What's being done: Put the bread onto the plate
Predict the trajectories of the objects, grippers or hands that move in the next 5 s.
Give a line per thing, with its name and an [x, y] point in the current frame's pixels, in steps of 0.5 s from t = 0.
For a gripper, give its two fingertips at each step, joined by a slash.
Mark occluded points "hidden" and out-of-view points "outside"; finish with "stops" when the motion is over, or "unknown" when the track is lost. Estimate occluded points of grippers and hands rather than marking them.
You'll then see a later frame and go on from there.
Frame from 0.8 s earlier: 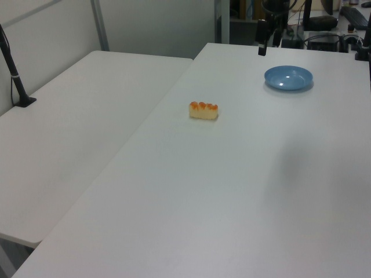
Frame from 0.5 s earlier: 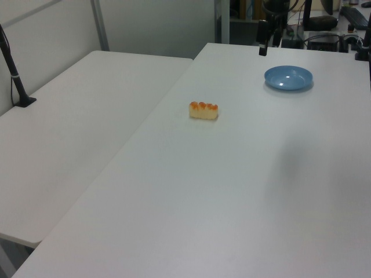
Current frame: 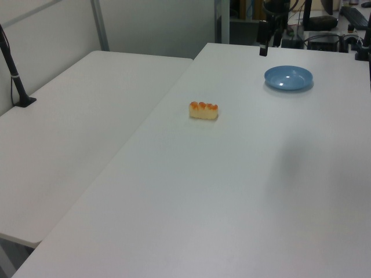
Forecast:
bread loaf: [203, 111] [203, 111] [203, 111] [203, 111] [203, 111] [203, 111] [203, 111] [203, 111] [203, 111] [200, 110] [213, 85]
gripper: [277, 46]/[264, 56] [277, 46]/[264, 55] [278, 47]/[265, 56] [278, 48]/[265, 57] [276, 53]/[264, 63] [260, 55]/[253, 67] [231, 75]/[223, 86] [217, 89]/[207, 101] [214, 103]/[205, 115] [208, 109]/[206, 112] [215, 82]/[214, 83]

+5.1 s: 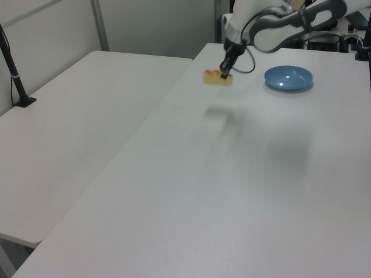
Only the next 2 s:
bread loaf: [218, 78] [260, 64] [277, 69] [278, 75] [279, 76]
gripper: [226, 76]/[225, 77] [267, 60]/[267, 61] [285, 60]/[285, 62] [284, 71]/[284, 75] [296, 55]/[295, 69]

